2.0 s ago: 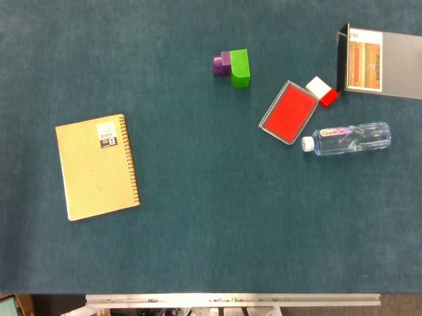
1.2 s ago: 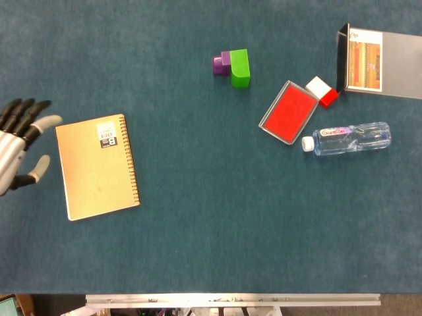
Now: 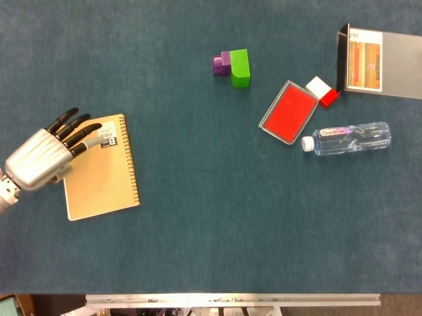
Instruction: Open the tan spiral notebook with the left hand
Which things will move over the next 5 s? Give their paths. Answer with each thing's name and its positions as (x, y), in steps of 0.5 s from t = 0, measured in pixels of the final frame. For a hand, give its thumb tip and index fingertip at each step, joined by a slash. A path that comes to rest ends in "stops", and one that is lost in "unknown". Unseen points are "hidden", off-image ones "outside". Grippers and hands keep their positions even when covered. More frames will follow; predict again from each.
tan spiral notebook: (97, 167) (97, 167) (97, 167) (102, 167) (115, 166) (127, 164) (143, 159) (161, 154) (175, 155) (182, 149) (182, 149)
five-fingered robot hand: (71, 168)/(102, 140) (60, 172)/(88, 142) (60, 176)/(87, 145) (68, 177)/(97, 149) (83, 179)/(111, 150) (96, 179)/(121, 148) (113, 176)/(136, 144) (134, 172)/(155, 139) (157, 173)/(178, 146) (167, 163)/(186, 149) (177, 159)/(196, 149)

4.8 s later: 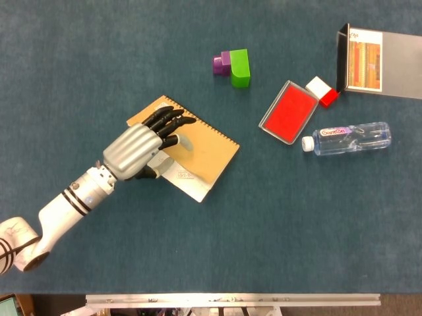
tan spiral notebook: (182, 149) (183, 148) (186, 147) (189, 145) (185, 147) (155, 143) (123, 142) (118, 150) (127, 167) (138, 182) (148, 186)
five-fingered robot hand: (173, 159)/(191, 149) (184, 159)/(203, 149) (193, 157)/(208, 152) (202, 155)/(213, 155) (181, 159)/(193, 156) (131, 162)/(144, 154) (91, 164)/(103, 154) (106, 174)/(116, 171) (141, 203)/(157, 197) (168, 234)/(194, 210) (183, 248)/(212, 208)

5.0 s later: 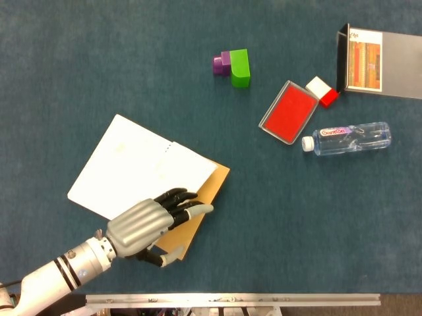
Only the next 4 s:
five-fingered robot hand: (183, 248)/(212, 208) (154, 203)/(174, 156) (110, 177)/(127, 130) (150, 215)/(178, 172) (173, 220)/(199, 174) (164, 206)/(183, 158) (74, 155)/(73, 96) (3, 160)/(0, 102) (8, 171)/(0, 115)

